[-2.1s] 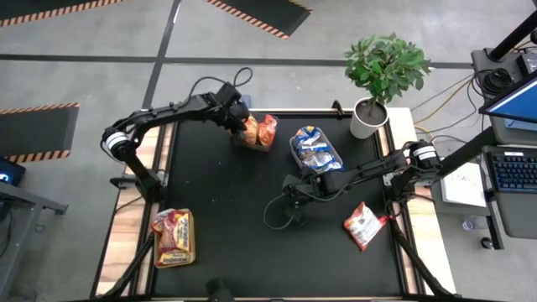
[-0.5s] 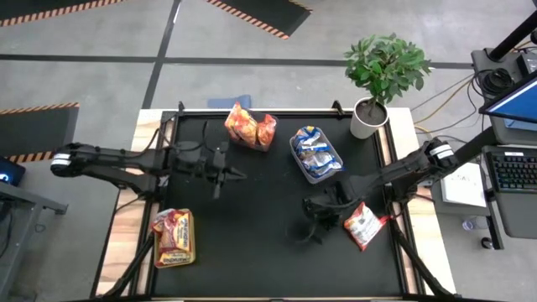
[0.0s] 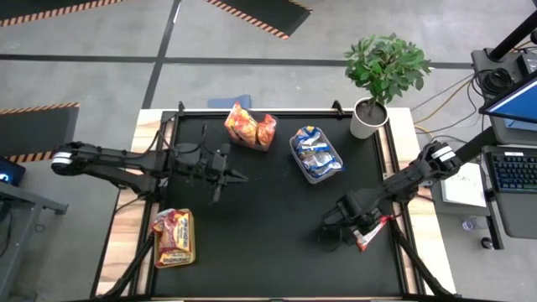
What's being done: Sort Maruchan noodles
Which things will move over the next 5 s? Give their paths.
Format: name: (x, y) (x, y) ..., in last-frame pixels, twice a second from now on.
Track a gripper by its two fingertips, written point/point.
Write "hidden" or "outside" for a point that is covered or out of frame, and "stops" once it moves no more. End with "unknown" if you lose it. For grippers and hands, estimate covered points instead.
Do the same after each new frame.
orange and white noodle packet: (363, 226) (307, 218) (268, 210) (269, 210) (269, 209) (269, 209) (270, 209) (268, 211) stops
left gripper: (248, 180)/(248, 179) (252, 181)/(252, 179) (255, 190)/(256, 187) (253, 211)/(257, 199) (254, 217)/(259, 203) (255, 216)/(260, 204) (256, 216)/(261, 204) (257, 216)/(261, 204) (257, 216)/(261, 204) (255, 215)/(259, 203) (254, 213)/(256, 202)
right gripper: (357, 242)/(347, 227) (313, 232)/(304, 216) (304, 217)/(298, 205) (301, 216)/(296, 202) (294, 217)/(291, 202) (284, 220)/(283, 203) (276, 221)/(276, 204) (271, 218)/(270, 206) (270, 214)/(269, 208) (269, 210)/(269, 207) (269, 208)/(269, 206)

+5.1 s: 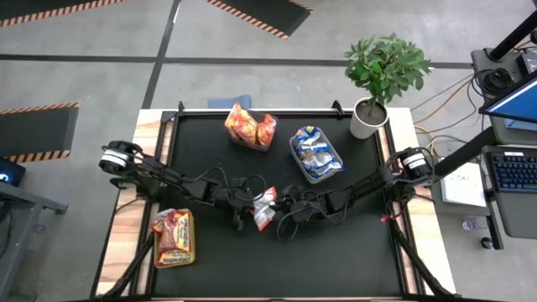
orange and white noodle packet: (264, 209) (262, 201) (260, 194) (268, 195) (271, 195) (272, 195) (268, 195) stops
left gripper: (253, 212)/(256, 202) (249, 201)/(250, 193) (245, 190)/(245, 185) (245, 186)/(245, 182) (251, 197)/(252, 193) (260, 199)/(262, 195) (261, 198)/(262, 194) (256, 197)/(257, 193) stops
right gripper: (269, 208)/(269, 206) (268, 202)/(268, 198) (268, 195)/(268, 191) (271, 204)/(267, 188) (286, 205)/(283, 187) (294, 216)/(292, 197) (291, 216)/(289, 199) (284, 211)/(284, 195) (277, 206)/(279, 193) (272, 204)/(277, 190) (267, 204)/(276, 188)

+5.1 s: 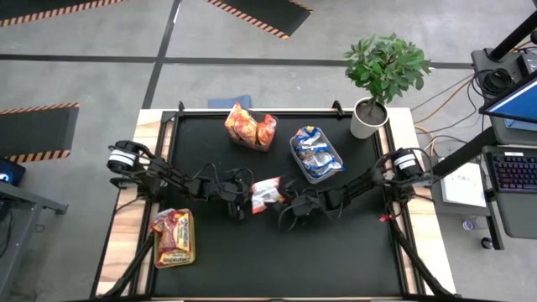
orange and white noodle packet: (266, 195) (264, 193) (262, 192) (261, 191) (259, 191) (258, 191) (254, 180) (251, 151) (251, 123) (254, 111) (255, 112)
left gripper: (253, 199)/(254, 194) (253, 199)/(254, 194) (253, 199)/(254, 194) (252, 198)/(253, 193) (250, 197)/(251, 193) (245, 192)/(246, 189) (236, 175)/(236, 172) (222, 156)/(221, 151) (211, 146)/(209, 140) (206, 142)/(203, 137) (206, 142)/(203, 136)
right gripper: (266, 204)/(276, 188) (263, 199)/(273, 188) (263, 195)/(269, 190) (263, 194)/(267, 192) (263, 194)/(266, 192) (262, 194)/(265, 192) (259, 185)/(262, 182) (255, 158)/(258, 154) (253, 132)/(256, 128) (253, 119)/(257, 115) (253, 119)/(256, 115)

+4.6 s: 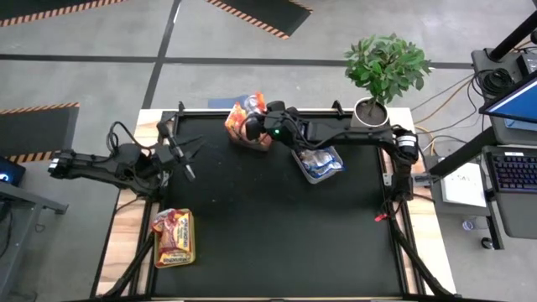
orange and white noodle packet: (255, 108) (255, 113) (254, 118) (255, 124) (256, 127) (255, 129) (254, 130) (253, 131) stops
right gripper: (253, 117)/(257, 112) (253, 120)/(256, 115) (253, 123)/(256, 118) (254, 128)/(257, 123) (254, 131)/(258, 126) (253, 133)/(256, 128) (251, 133)/(255, 128) (250, 134)/(254, 129) (248, 136)/(252, 131) stops

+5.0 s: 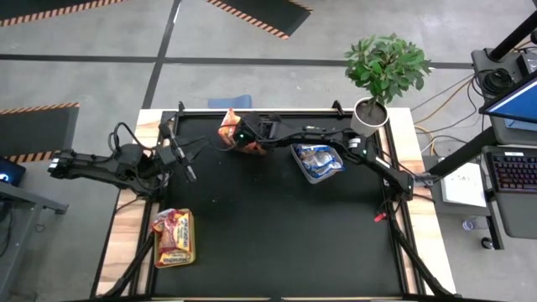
left gripper: (209, 143)/(206, 137) (208, 144)/(205, 138) (208, 146)/(205, 139) (208, 148)/(205, 141) (210, 151)/(208, 146) (209, 160)/(208, 156) (200, 160)/(199, 156) (202, 162)/(201, 159) (207, 167)/(206, 163) (209, 173)/(208, 170) (210, 179)/(210, 175)
right gripper: (248, 138)/(252, 132) (250, 141)/(253, 130) (251, 143)/(255, 128) (255, 148)/(259, 130) (270, 164)/(272, 146) (298, 166)/(299, 151) (319, 163)/(321, 156) (333, 162)/(334, 158) (342, 164)/(343, 160) (340, 170)/(341, 166) (338, 174)/(338, 171)

